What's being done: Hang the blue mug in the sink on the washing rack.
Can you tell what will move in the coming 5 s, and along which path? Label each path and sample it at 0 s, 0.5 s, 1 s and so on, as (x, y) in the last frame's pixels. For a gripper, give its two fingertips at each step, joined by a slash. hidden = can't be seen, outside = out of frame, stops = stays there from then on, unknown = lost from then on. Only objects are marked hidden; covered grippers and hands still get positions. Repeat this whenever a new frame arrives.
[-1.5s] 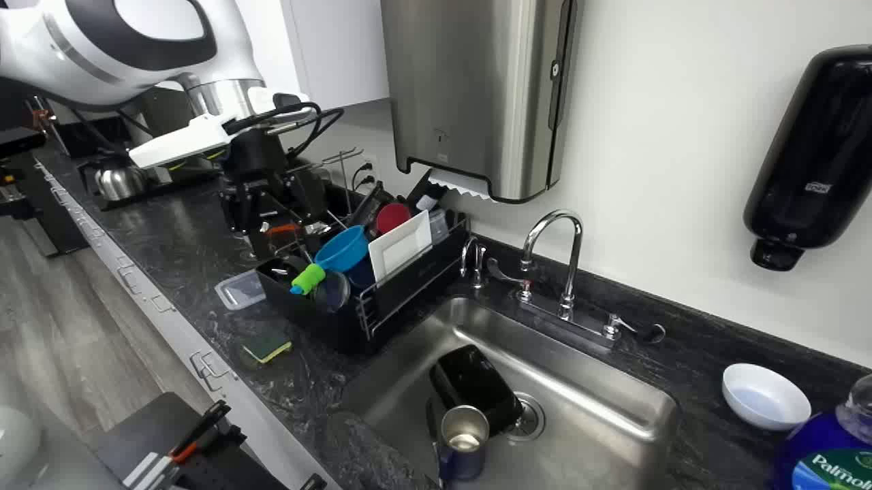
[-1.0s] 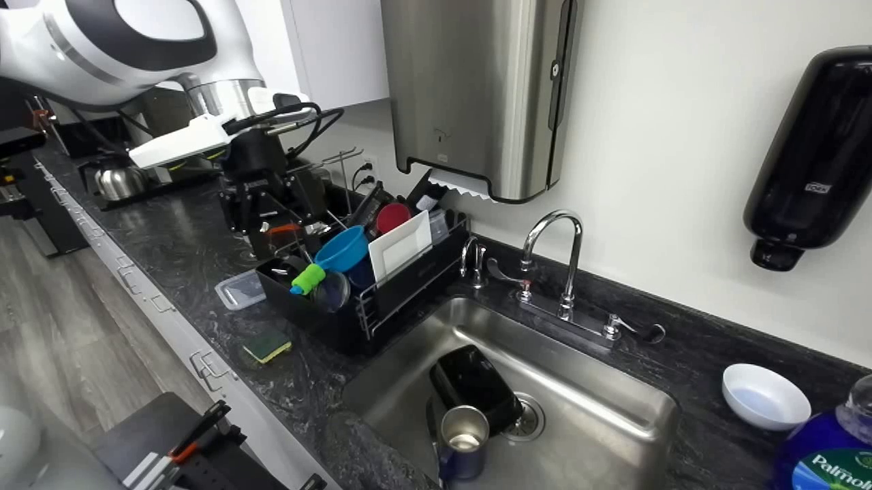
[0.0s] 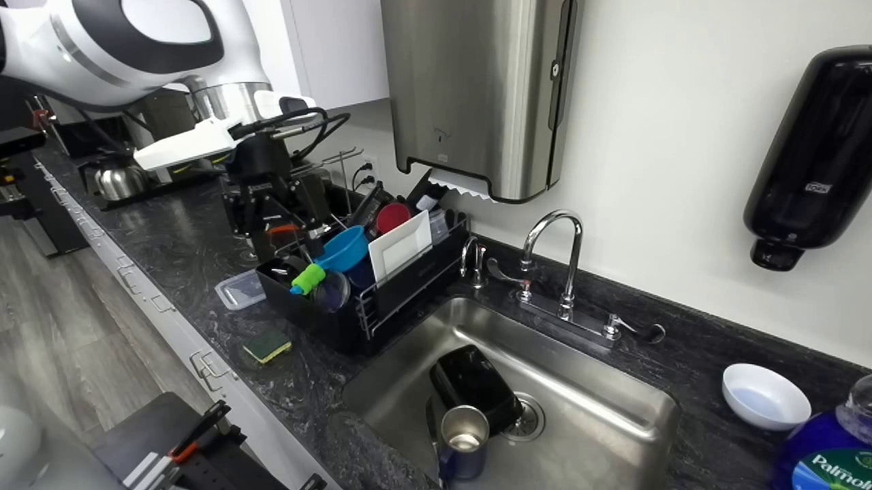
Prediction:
gripper: (320, 253)/(272, 259) (352, 286)/(302, 291) (410, 306)/(360, 303) (472, 333)/(421, 324) (500, 336)/(448, 326) (500, 335)/(448, 326) (500, 335)/(448, 326) (498, 356)/(447, 345) (508, 404)/(460, 387) (528, 440)/(480, 416) (529, 450)/(483, 425)

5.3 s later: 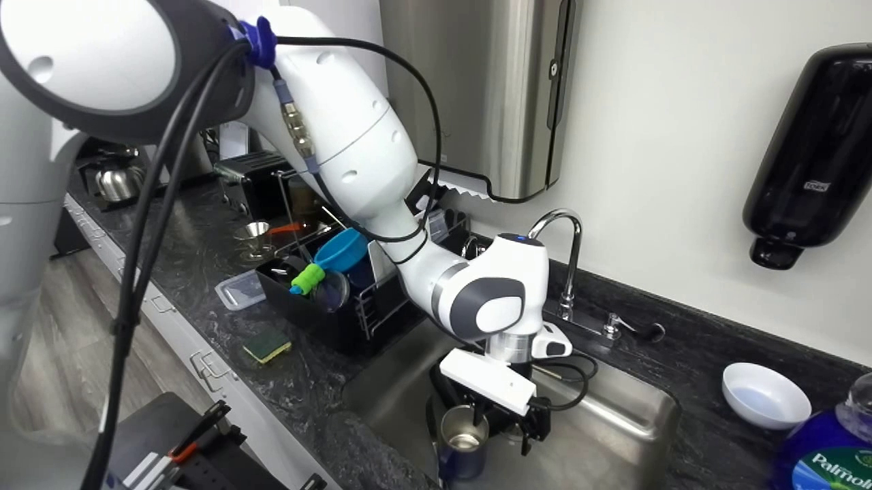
gripper: (526, 448)/(481, 424) (516, 457)/(472, 430) (513, 464)/(468, 437) (512, 464)/(467, 437) (482, 464)/(438, 439) (483, 449)/(439, 426) (491, 446)/(448, 422) (500, 458)/(455, 435) (498, 464)/(452, 443) (496, 447)/(451, 431) (501, 435)/(456, 422)

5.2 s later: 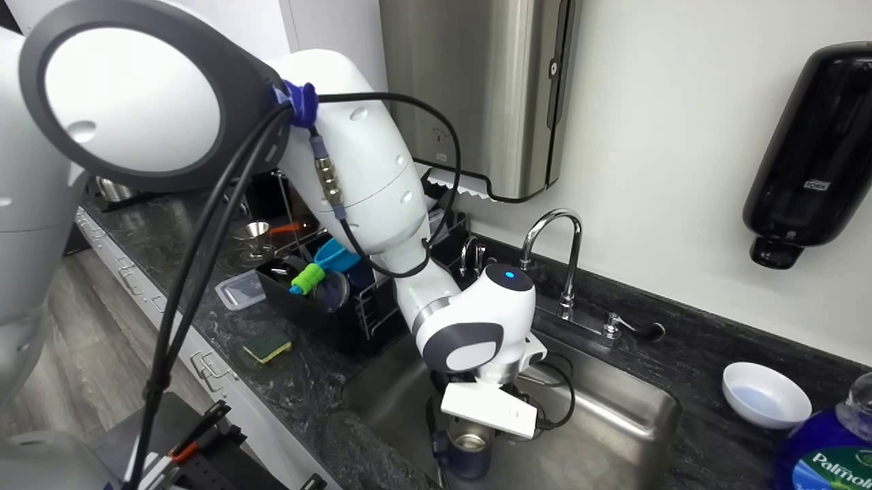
blue mug with steel interior: (469, 442) (469, 442) (472, 443) (476, 444) (474, 441) (457, 425) (440, 410) (422, 392) (402, 371) (376, 345) (349, 320)
gripper: (505, 431)/(461, 419) (519, 441)/(475, 428) (521, 458)/(485, 447) (508, 457)/(496, 453) (505, 456)/(502, 454) (499, 447)/(496, 446) (471, 432)/(468, 430) (445, 411)/(443, 408) (427, 397)/(425, 394) (404, 371)/(402, 368) (374, 343)/(372, 340)

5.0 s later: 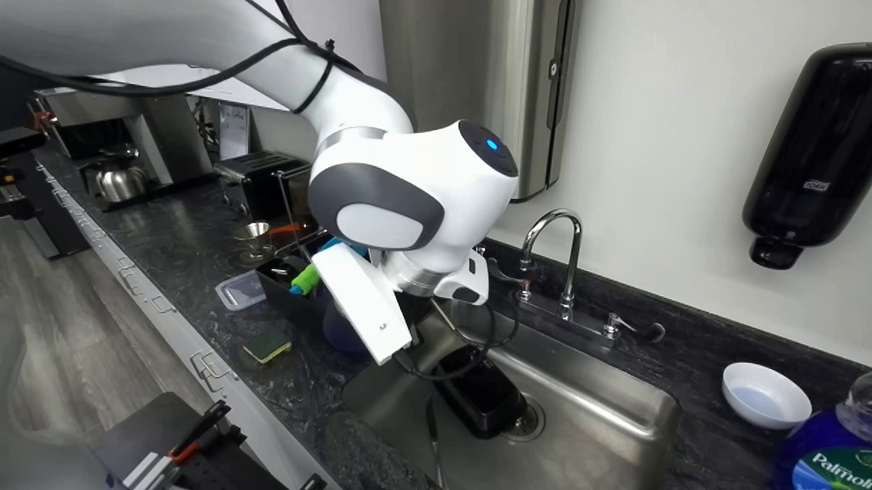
blue mug with steel interior: (349, 320) (330, 304) (312, 290) (293, 282) (285, 282) (281, 280) (261, 263) (235, 237) (225, 225) (216, 219) (224, 213)
gripper: (374, 343)/(372, 340) (351, 323)/(349, 320) (331, 309)/(330, 306) (313, 305)/(311, 302) (302, 310)/(301, 306) (302, 310)/(301, 307) (278, 292)/(276, 288) (253, 262)/(252, 259) (241, 250)/(239, 247) (231, 252)/(230, 249) (240, 243)/(239, 240)

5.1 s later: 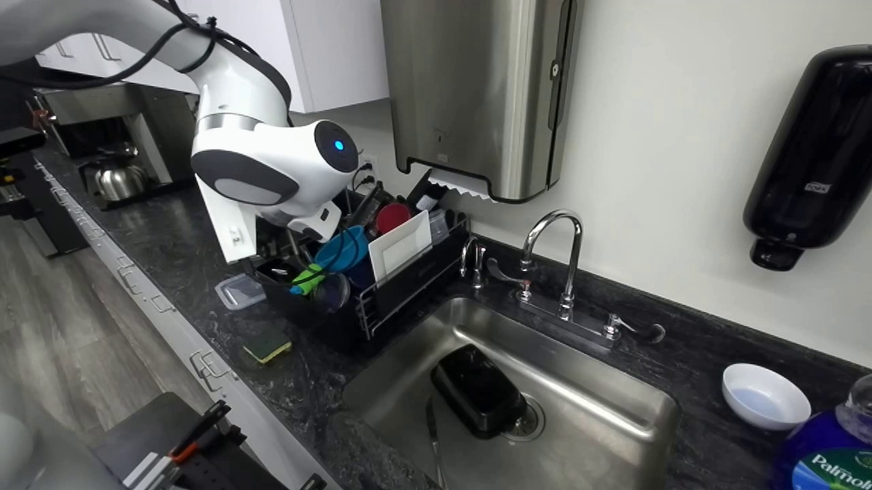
blue mug with steel interior: (228, 211) (251, 203) (274, 200) (301, 195) (310, 198) (301, 204) (293, 203) (295, 202) (300, 207) stops
gripper: (247, 244)/(246, 241) (266, 240)/(265, 237) (285, 239)/(284, 236) (310, 225)/(310, 222) (312, 223)/(311, 221) (304, 234)/(304, 232) (298, 233)/(297, 231) (299, 228)/(298, 225) (304, 233)/(304, 231) stops

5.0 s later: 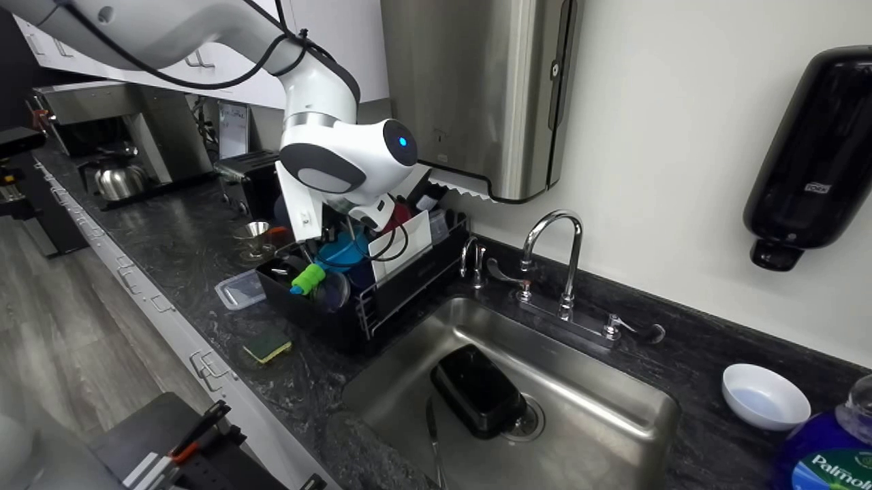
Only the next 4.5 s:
gripper: (307, 230)/(306, 228) (308, 234)/(307, 231) (312, 240)/(307, 222) (324, 242)/(312, 206) (342, 233)/(328, 194) (348, 232)/(332, 191) (337, 242)/(313, 197) (328, 291)/(285, 245) (314, 346)/(261, 300) (314, 346)/(262, 300)

